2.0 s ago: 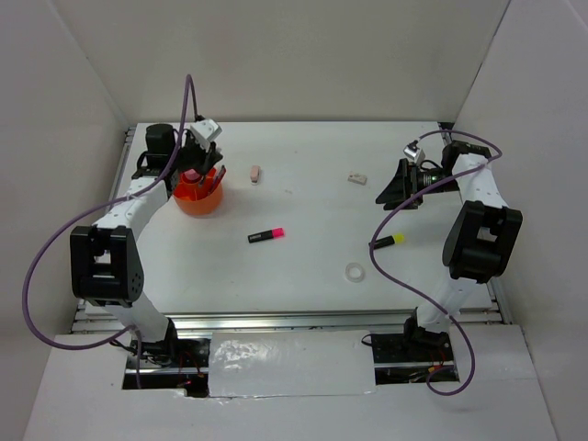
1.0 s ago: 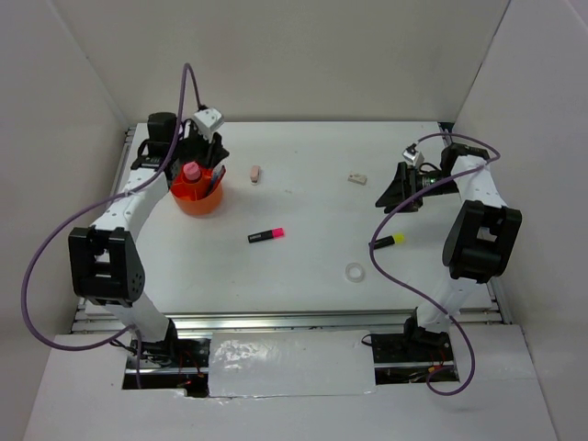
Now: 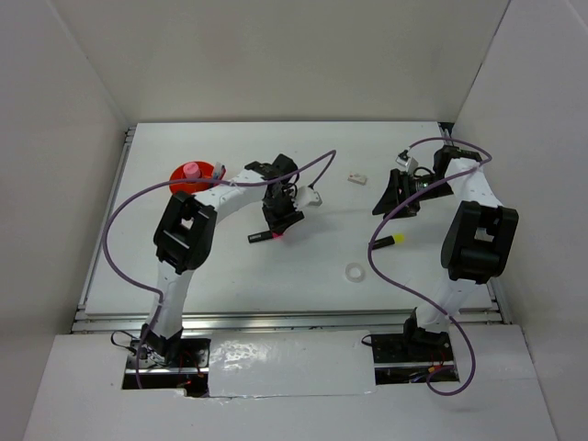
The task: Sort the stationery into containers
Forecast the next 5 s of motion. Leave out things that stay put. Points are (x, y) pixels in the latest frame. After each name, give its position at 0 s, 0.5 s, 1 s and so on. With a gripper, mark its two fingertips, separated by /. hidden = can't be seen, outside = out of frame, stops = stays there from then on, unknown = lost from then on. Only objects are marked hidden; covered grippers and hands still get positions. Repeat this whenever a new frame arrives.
pink highlighter: (266, 235) (265, 233) (239, 211) (204, 167) (198, 143) (201, 143) (202, 147) (204, 164) (207, 169) stops
robot's left gripper: (276, 222)/(281, 234) (275, 228)/(278, 235) (247, 180)/(253, 186) (197, 171)/(204, 173) (194, 121)/(202, 125) (199, 130)/(207, 133) (199, 135)/(206, 138) (198, 138)/(209, 141) (193, 126)/(205, 131) (205, 136)/(216, 146) (208, 143)/(219, 153)
robot's right gripper: (373, 213)/(383, 218) (373, 213)/(383, 218) (373, 213)/(383, 218) (367, 211)/(377, 215) (367, 212)/(377, 216) (367, 213)/(377, 218) (367, 214)/(378, 219) (368, 214)/(379, 219) (391, 229)/(406, 225) (391, 241)/(402, 225) (380, 254)/(387, 237)

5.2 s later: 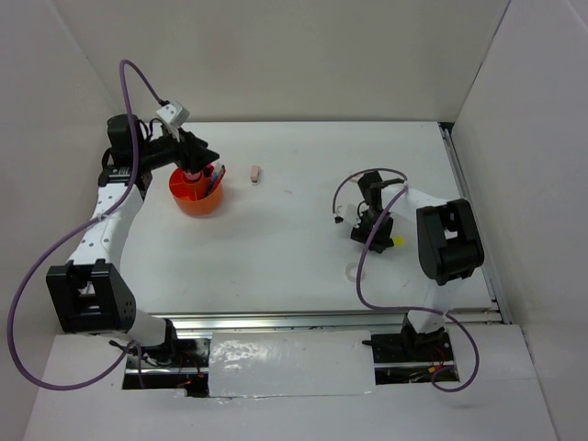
yellow highlighter: (387, 242) (368, 231) (336, 216) (328, 230) hidden hidden (231, 119) (212, 131) (202, 137) (200, 143) (202, 162)
robot's left gripper: (208, 144)/(219, 154) (219, 148)/(228, 163) (296, 226)/(288, 246) (328, 243)/(313, 259) (329, 245)/(317, 257) (327, 249)/(323, 253) (275, 136)/(278, 142) (208, 117)/(212, 119) (198, 124)/(202, 125) (200, 133)/(203, 134) (200, 137)/(205, 139)
robot's right gripper: (379, 252)/(382, 239) (364, 217)/(368, 211) (328, 212)/(332, 211) (318, 227)/(322, 229) (310, 234)/(314, 236) (306, 232)/(318, 238) (361, 178)/(371, 188) (357, 188)/(366, 198) (357, 193)/(366, 202) stops

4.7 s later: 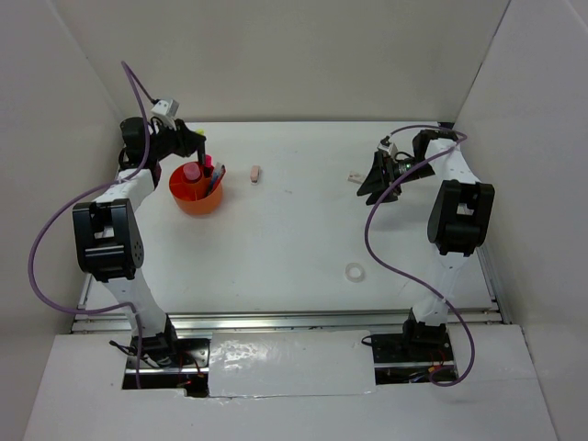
yellow highlighter: (201, 148) (203, 172) (204, 172) (204, 172) (204, 172) hidden (204, 172) stops
clear tape roll: (355, 272) (355, 272) (355, 272) (355, 272) (354, 271) (347, 265) (324, 255) hidden hidden hidden hidden
robot's left gripper: (200, 135)/(204, 136) (198, 137)/(208, 141) (202, 124)/(213, 130) (222, 135)/(233, 143) (219, 144)/(231, 151) (232, 168)/(242, 174) (305, 238)/(297, 262) (311, 255)/(299, 273) (311, 260)/(303, 273) (307, 271)/(303, 276) (302, 262)/(301, 269)
robot's right gripper: (357, 194)/(366, 203) (357, 195)/(366, 204) (361, 218)/(375, 218) (362, 260)/(371, 254) (357, 268)/(365, 262) (350, 254)/(350, 254) (325, 254)/(325, 254) (312, 263)/(312, 263) (309, 266)/(309, 266) (307, 268)/(312, 265) (336, 201)/(343, 201)

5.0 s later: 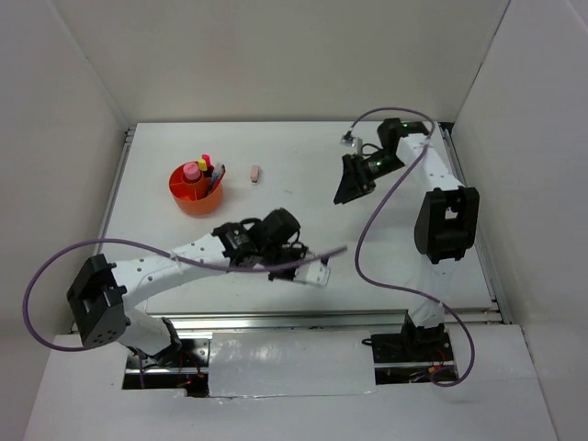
clear tape roll: hidden (211, 153) (165, 153) (178, 160) (179, 169) hidden hidden hidden hidden hidden hidden
white eraser: hidden (357, 178) (357, 178) (357, 178) (357, 178) (357, 178) (357, 178) (357, 178) (357, 178) (332, 191) (309, 208)
robot's left gripper: (302, 270)/(300, 277) (181, 141)/(187, 141) (154, 143)/(159, 144) (173, 155)/(178, 156) (177, 164)/(182, 165) (157, 144)/(183, 148) (153, 101)/(179, 109) (178, 136)/(201, 144) (178, 135)/(200, 143) (212, 157)/(231, 169) (295, 215)/(294, 240)
robot's right gripper: (333, 204)/(340, 203) (345, 212)/(353, 215) (345, 214)/(353, 217) (346, 216)/(354, 219) (347, 216)/(355, 219) (356, 205)/(367, 205) (382, 164)/(395, 162) (350, 178)/(367, 169) (350, 181)/(360, 174) (337, 191)/(344, 188) (293, 227)/(299, 229)

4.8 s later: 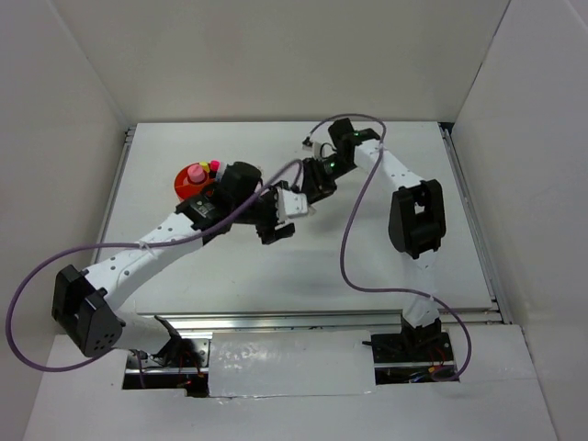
white eraser: (309, 208) hidden hidden hidden (205, 186) (175, 194) (179, 194) (183, 196) (187, 198) hidden hidden
robot's left gripper: (288, 208)/(292, 233) (294, 223)/(288, 247) (294, 240)/(288, 253) (285, 226)/(284, 231) (198, 182)/(202, 180) (167, 192)/(169, 188) (174, 186)/(176, 182) (175, 190)/(182, 176) (209, 119)/(220, 115) (252, 140)/(270, 142) (246, 150)/(262, 153)
robot's right gripper: (300, 204)/(306, 205) (282, 234)/(288, 236) (277, 236)/(283, 239) (288, 214)/(299, 222) (317, 194)/(329, 199) (317, 195)/(329, 201) (317, 196)/(329, 201) (317, 197)/(329, 202) (322, 194)/(335, 199) (336, 197)/(349, 204) (339, 201)/(351, 207)

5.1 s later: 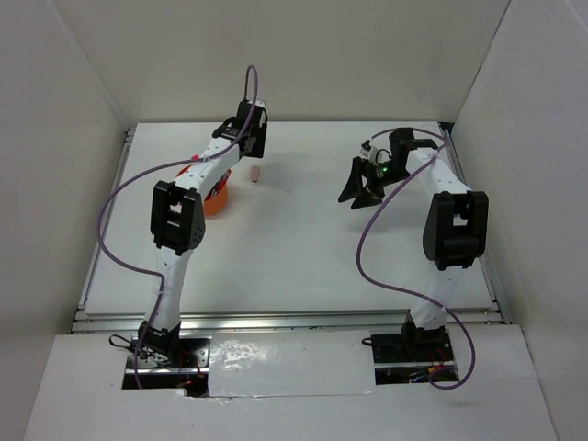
small pink stapler: (255, 174) (255, 174) (255, 174) (255, 174) (254, 174) (263, 172) (270, 163) (225, 158) (195, 188) (192, 195) hidden
robot's left gripper: (241, 150)/(257, 152) (244, 163)/(261, 166) (245, 164)/(258, 166) (248, 170)/(258, 171) (249, 171)/(258, 172) (252, 172)/(258, 173) (285, 148)/(292, 152) (212, 155)/(216, 161) (187, 187)/(187, 195) stops

